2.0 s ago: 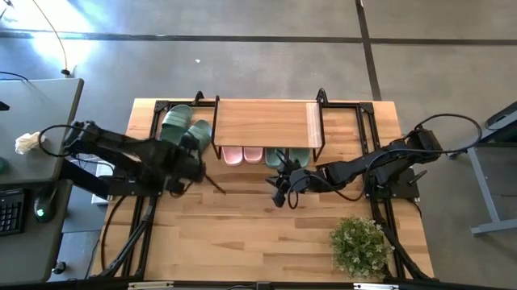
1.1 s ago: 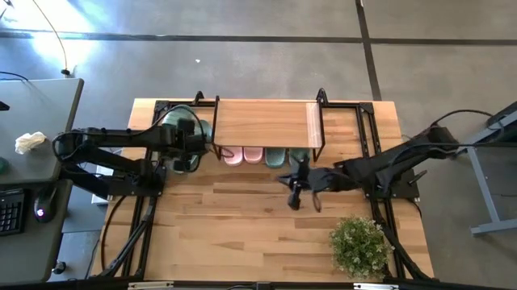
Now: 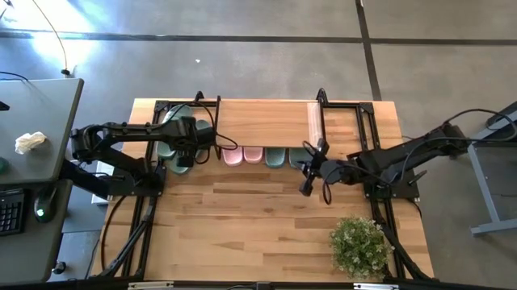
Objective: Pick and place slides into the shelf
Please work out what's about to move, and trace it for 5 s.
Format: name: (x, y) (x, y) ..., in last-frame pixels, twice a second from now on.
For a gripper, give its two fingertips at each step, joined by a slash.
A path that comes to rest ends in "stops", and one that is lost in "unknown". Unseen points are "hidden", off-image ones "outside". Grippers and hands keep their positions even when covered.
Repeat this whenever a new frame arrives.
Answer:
robot's left gripper: (188, 137)/(187, 146) (187, 139)/(187, 149) (185, 134)/(187, 143) (194, 133)/(196, 143) (181, 128)/(185, 137) (172, 125)/(177, 134) (172, 127)/(176, 136) (169, 123)/(174, 131) stops
robot's right gripper: (292, 161)/(292, 161) (292, 129)/(292, 129) (291, 129)/(291, 129) (289, 132)/(289, 132) stops

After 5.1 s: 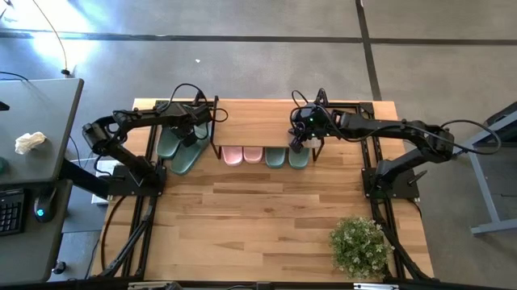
green slide sandal: (174, 131) (173, 130) (173, 130) (172, 126) (169, 123) (182, 111) (195, 95) (226, 92) (248, 103) (252, 112) (253, 120)
robot's left gripper: (171, 121)/(176, 129) (170, 120)/(174, 125) (172, 121)/(172, 122) (164, 119)/(164, 119) (158, 117)/(158, 117) (171, 106)/(171, 106) (181, 86)/(181, 86) (214, 78)/(214, 78) (239, 91)/(239, 91) (248, 106)/(248, 106) (246, 108)/(246, 108)
robot's right gripper: (289, 134)/(289, 134) (289, 134)/(289, 134) (289, 134)/(289, 134) (290, 134)/(290, 134) (290, 134)/(290, 134) (290, 133)/(290, 133) (288, 131)/(288, 131) (296, 125)/(296, 125) (320, 120)/(320, 120) (328, 124)/(328, 124) (328, 124)/(328, 124)

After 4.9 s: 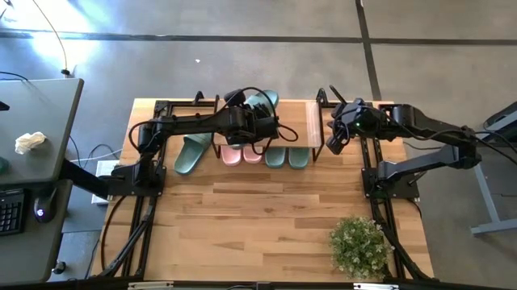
robot's left gripper: (246, 108)/(246, 108) (246, 112)/(246, 112) (246, 115)/(246, 116) (245, 115)/(247, 124) (240, 116)/(240, 126) (216, 115)/(215, 127) (195, 136)/(195, 147) (187, 139)/(189, 149) (185, 138)/(189, 146) (190, 141)/(194, 149) (189, 138)/(196, 143)
robot's right gripper: (328, 124)/(328, 124) (328, 125)/(328, 125) (327, 125)/(327, 125) (327, 125)/(327, 125) (328, 124)/(328, 124) (328, 124)/(328, 124) (327, 124)/(327, 124) (327, 124)/(327, 124) (327, 124)/(327, 124) (318, 127)/(318, 127) (315, 131)/(315, 131)

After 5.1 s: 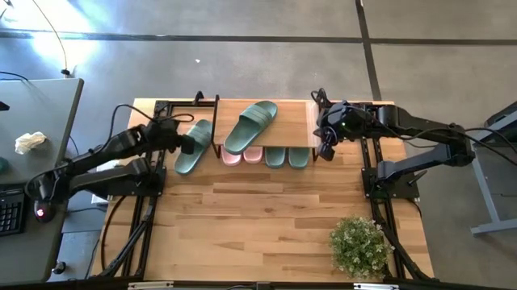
green slide sandal: (194, 147) (194, 147) (194, 147) (195, 145) (194, 144) (191, 138) (184, 124) (180, 101) (182, 78) (209, 81) (252, 98)
robot's left gripper: (188, 138)/(195, 141) (184, 144)/(192, 142) (191, 144)/(198, 141) (193, 139)/(200, 136) (197, 139)/(204, 135) (198, 134)/(200, 133) (192, 122)/(192, 122) (183, 93)/(183, 93) (182, 76)/(182, 76) (207, 59)/(207, 59) (269, 88)/(269, 88)
robot's right gripper: (314, 133)/(314, 133) (313, 139)/(313, 139) (313, 139)/(313, 139) (314, 140)/(314, 140) (314, 140)/(314, 140) (314, 140)/(314, 140) (314, 139)/(314, 139) (313, 137)/(313, 137) (314, 137)/(314, 137) (319, 140)/(319, 140) (340, 139)/(340, 139)

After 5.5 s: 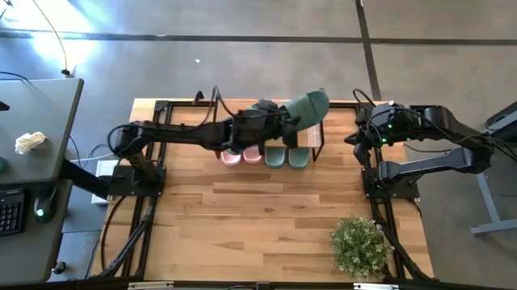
green slide sandal: (296, 114) (293, 112) (293, 117) (293, 121) (292, 124) (291, 125) (288, 129) (286, 132) stops
robot's left gripper: (300, 116)/(300, 116) (302, 114)/(302, 114) (300, 115)/(300, 115) (301, 118)/(304, 119) (299, 119)/(307, 119) (302, 119)/(311, 121) (298, 122)/(308, 126) (294, 124)/(303, 129) (293, 128)/(301, 136) (291, 130)/(297, 139) (285, 125)/(291, 135)

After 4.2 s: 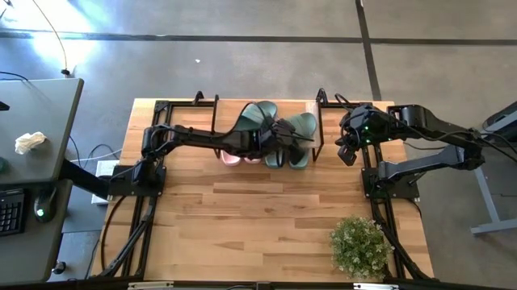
green slide sandal: (250, 127) (250, 127) (250, 127) (250, 127) (250, 127) (250, 127) (249, 126) (243, 125) (238, 126) (235, 124) (233, 122)
robot's left gripper: (292, 130)/(300, 138) (288, 125)/(294, 135) (284, 129)/(288, 140) (265, 126)/(260, 136) (253, 116)/(247, 125) (254, 109)/(249, 119) (252, 114)/(251, 115) (242, 109)/(242, 110) (233, 112)/(233, 112) (229, 110)/(229, 110) (227, 108)/(227, 108)

